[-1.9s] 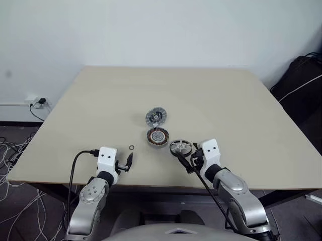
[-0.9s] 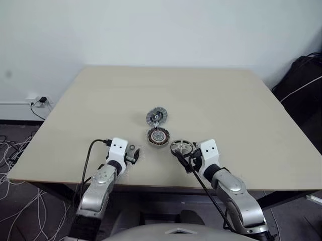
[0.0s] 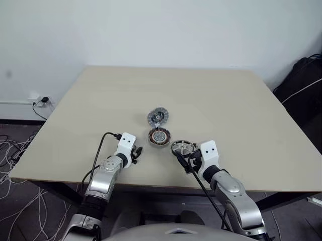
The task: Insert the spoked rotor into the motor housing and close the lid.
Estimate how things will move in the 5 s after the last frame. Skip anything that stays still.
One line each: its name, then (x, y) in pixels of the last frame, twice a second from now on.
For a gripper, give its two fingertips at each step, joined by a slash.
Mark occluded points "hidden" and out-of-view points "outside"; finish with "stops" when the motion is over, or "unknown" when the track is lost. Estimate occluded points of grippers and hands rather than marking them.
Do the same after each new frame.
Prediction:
small metal washer: (134, 147) (135, 149) (151, 127) (155, 129) (159, 131) (160, 135) (161, 136) hidden hidden hidden hidden
left gripper: (129, 144)/(142, 147) (133, 148)/(138, 150) (149, 126)/(153, 128) (153, 124)/(158, 127) (157, 123)/(163, 127) (157, 121)/(166, 127) (136, 144)/(141, 147) (132, 152)/(134, 153) (134, 153)/(135, 154) stops
right gripper: (176, 151)/(194, 144) (176, 151)/(194, 143) (174, 150)/(193, 143) (174, 149)/(193, 142) (174, 148)/(192, 141) (173, 146)/(191, 139) (165, 138)/(171, 135) (157, 136)/(160, 134) (156, 136)/(158, 135) stops

